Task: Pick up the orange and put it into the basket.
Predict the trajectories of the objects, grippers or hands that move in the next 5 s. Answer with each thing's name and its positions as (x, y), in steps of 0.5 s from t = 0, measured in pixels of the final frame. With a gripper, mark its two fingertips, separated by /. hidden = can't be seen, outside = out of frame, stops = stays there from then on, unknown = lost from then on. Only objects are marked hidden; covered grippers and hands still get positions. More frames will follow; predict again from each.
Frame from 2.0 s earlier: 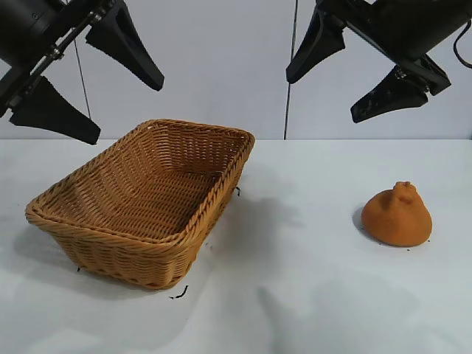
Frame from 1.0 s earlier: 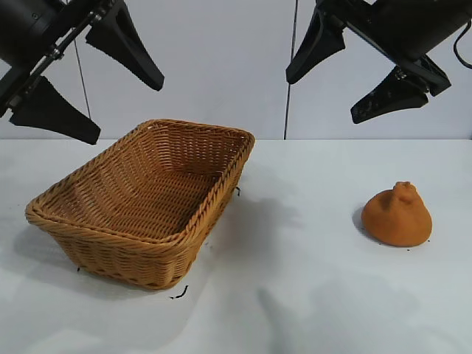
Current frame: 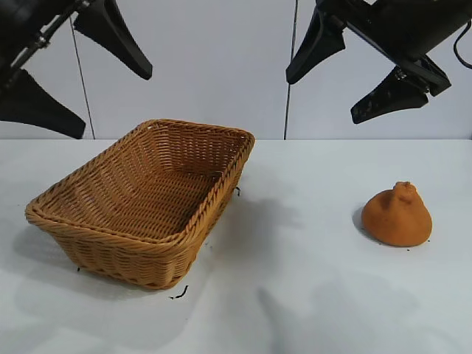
brown wicker basket: (142, 203) (142, 203) (142, 203) (142, 203) (142, 203) (142, 203) (142, 202) (144, 200) (148, 185) (153, 140) (164, 166)
left gripper: (149, 77)/(81, 136) (130, 133)/(37, 196) (93, 135)/(11, 208) (108, 195)/(32, 258) (121, 214)/(57, 275) (125, 239)/(70, 296) (115, 248)/(82, 289) (104, 251)/(92, 275) (96, 223)/(87, 241) (74, 168)/(65, 182) (74, 173)/(60, 181)

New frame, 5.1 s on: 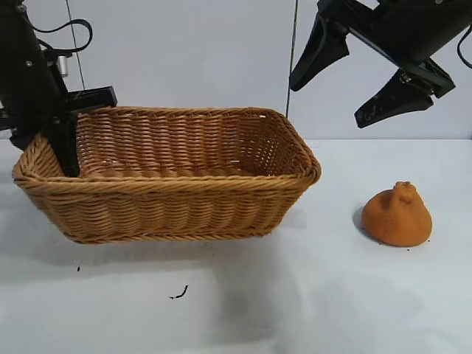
brown wicker basket: (167, 175) (177, 184) (188, 195) (185, 211) stops
left gripper: (74, 176)/(59, 183) (88, 187)/(71, 193) (100, 201)/(83, 206) (99, 215)/(82, 219) (109, 183)/(65, 191) (120, 150)/(47, 162) (82, 92)/(27, 103) (22, 72)/(1, 83) (2, 90)/(0, 102) outside outside

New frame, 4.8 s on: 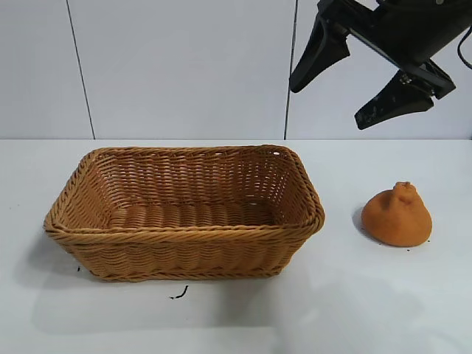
orange with knobbed top: (397, 216) (397, 216) (397, 216) (397, 216) (397, 216) (397, 216) (399, 212) (388, 171) (376, 131) (365, 91) (238, 119)
right gripper: (292, 90)/(358, 127) (301, 90)/(368, 122) (331, 96)/(402, 111) (381, 125)/(457, 128) (379, 172)/(450, 175) (376, 212)/(435, 215) (398, 212)/(422, 206) (387, 172)/(411, 163) (375, 132)/(401, 120) (363, 92)/(390, 78) (236, 121)/(261, 108)

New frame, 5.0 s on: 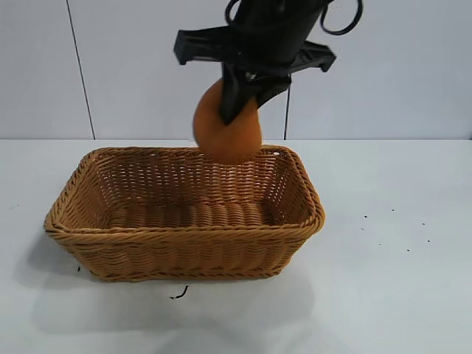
orange with knobbed top: (227, 122) (199, 195) (195, 198) (196, 209) stops
right gripper: (226, 124)/(251, 111) (197, 197)/(219, 186) (185, 197)/(219, 186) (164, 153)/(230, 142) (212, 76)/(281, 70) (296, 76)/(355, 73) (384, 92)/(430, 91) (433, 102)/(471, 102) outside outside outside

